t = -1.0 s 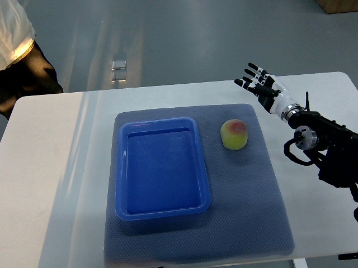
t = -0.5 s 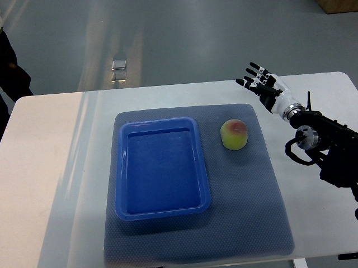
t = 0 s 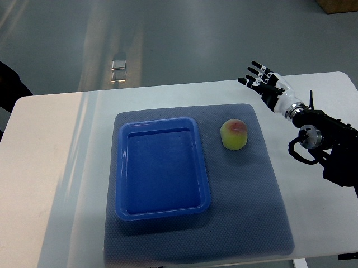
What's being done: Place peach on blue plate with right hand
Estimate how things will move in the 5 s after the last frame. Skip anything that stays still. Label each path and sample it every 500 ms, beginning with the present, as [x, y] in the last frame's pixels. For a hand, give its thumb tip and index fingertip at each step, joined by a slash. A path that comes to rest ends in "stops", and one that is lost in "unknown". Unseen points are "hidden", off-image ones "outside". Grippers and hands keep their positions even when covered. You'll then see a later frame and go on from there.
yellow-red peach: [234, 135] [234, 135] [234, 135] [234, 135] [234, 135] [234, 135] [220, 128] [206, 121] [192, 114] [167, 138] [160, 145]
black and white robot hand: [239, 80]/[246, 76] [243, 78]/[247, 73] [239, 94]/[241, 82] [235, 109]/[234, 91] [231, 125]/[228, 100] [239, 142]/[226, 113] [226, 137]/[212, 109] [212, 132]/[197, 105] [198, 127]/[183, 101] [175, 151]/[156, 126] [190, 128]/[183, 110]

